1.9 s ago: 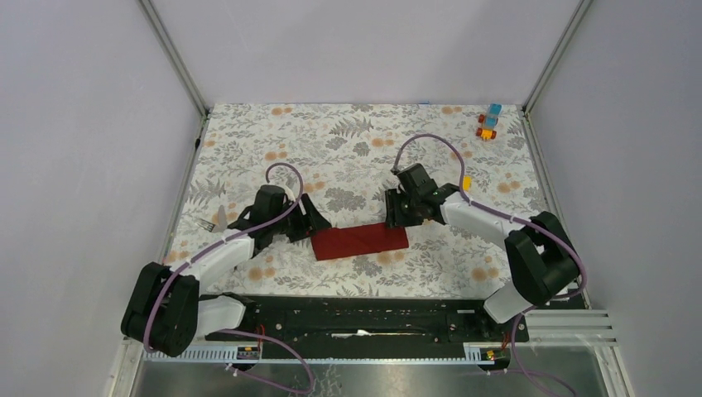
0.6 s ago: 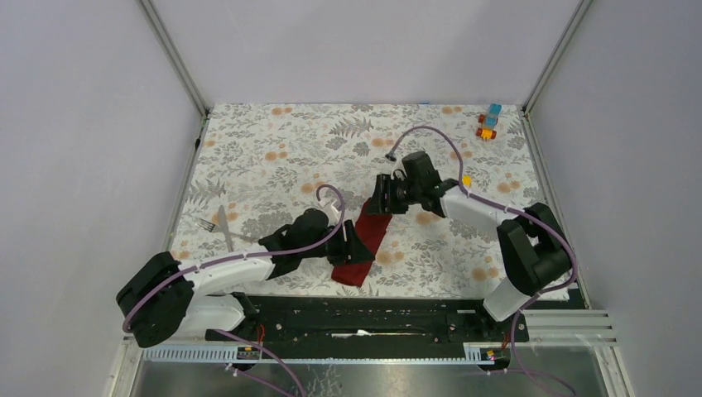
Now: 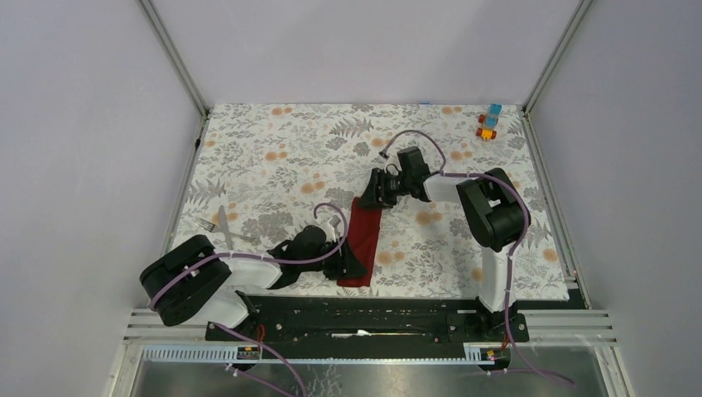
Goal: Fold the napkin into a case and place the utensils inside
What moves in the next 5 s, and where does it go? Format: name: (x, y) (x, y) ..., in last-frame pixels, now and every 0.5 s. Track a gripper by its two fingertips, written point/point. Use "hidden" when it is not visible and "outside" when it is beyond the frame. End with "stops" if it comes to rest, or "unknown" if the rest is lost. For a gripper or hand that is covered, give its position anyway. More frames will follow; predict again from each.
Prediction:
silver fork: (228, 231) (228, 231) (228, 231) (228, 231) (228, 231) (230, 230) (231, 230) (232, 228) (278, 201) (349, 191) (358, 206)
robot's left gripper: (359, 274)/(367, 271) (364, 265)/(374, 263) (356, 274)/(370, 270) (277, 227)/(298, 204) (211, 234)/(223, 215) (219, 234)/(226, 223) (222, 229)/(224, 227) (222, 231)/(222, 231) (272, 185)/(272, 185) (359, 179)/(359, 179) (363, 192)/(363, 192)
robot's right gripper: (357, 205)/(364, 208) (350, 201)/(359, 203) (343, 204)/(352, 209) (342, 188)/(361, 185) (343, 232)/(361, 226) (342, 228)/(359, 221) (342, 227)/(359, 220) (342, 227)/(360, 220) (357, 215)/(374, 214) (377, 224)/(384, 228) (377, 234)/(383, 238)

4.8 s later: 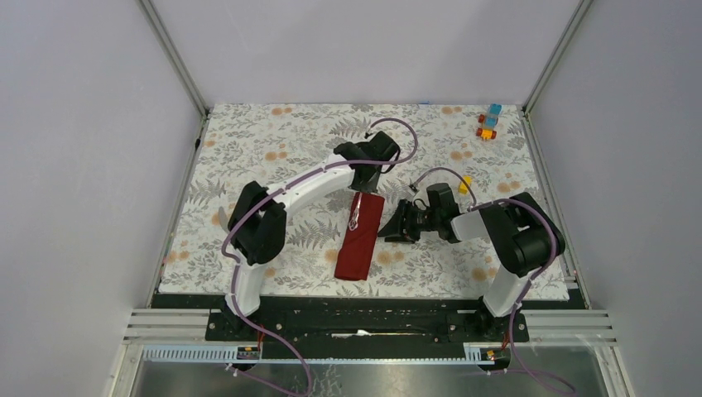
silver fork: (358, 204) (359, 209) (360, 214) (359, 221) (354, 230) stops
robot's left gripper: (362, 189)/(362, 189) (365, 193)/(365, 193) (365, 204)/(365, 204) (360, 220)/(360, 220) (355, 228)/(355, 228) (351, 228)/(356, 230) (334, 211)/(361, 216) (233, 236)/(260, 223) (222, 245)/(241, 236) (231, 242)/(239, 238) (239, 239)/(241, 238)
robot's right gripper: (378, 234)/(384, 239) (375, 232)/(379, 235) (375, 232)/(375, 232) stops

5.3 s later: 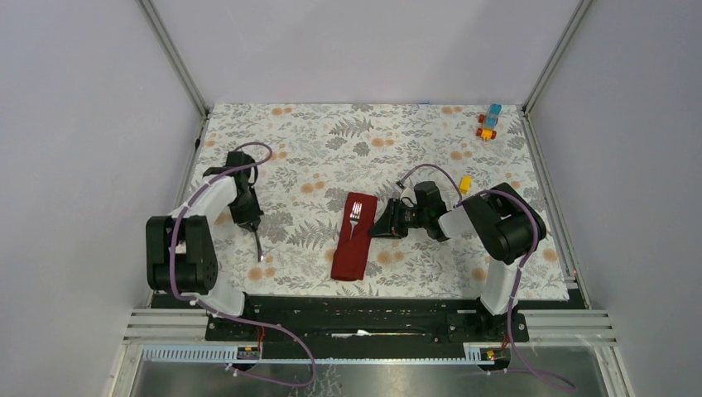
silver knife: (256, 230) (315, 202) (340, 202) (362, 205) (365, 208) (365, 210) (363, 218) (362, 223) (360, 227) stops
robot's left gripper: (253, 229)/(255, 228) (310, 193)/(312, 193) (361, 200)/(363, 200) (365, 199)/(367, 199) (367, 201)/(369, 201) (365, 207)/(367, 207) (364, 221)/(366, 221) (358, 232)/(360, 232) (359, 237)/(361, 238) (356, 233)/(365, 234) (351, 218)/(365, 220)
robot's right gripper: (368, 233)/(371, 234) (368, 232)/(372, 235) (373, 225)/(378, 229) (372, 219)/(376, 222) (371, 215)/(374, 218) (371, 216)/(372, 217) (369, 217)/(369, 217) (369, 217)/(369, 217) (369, 217)/(369, 217) (368, 218)/(368, 218) (367, 212)/(375, 216)

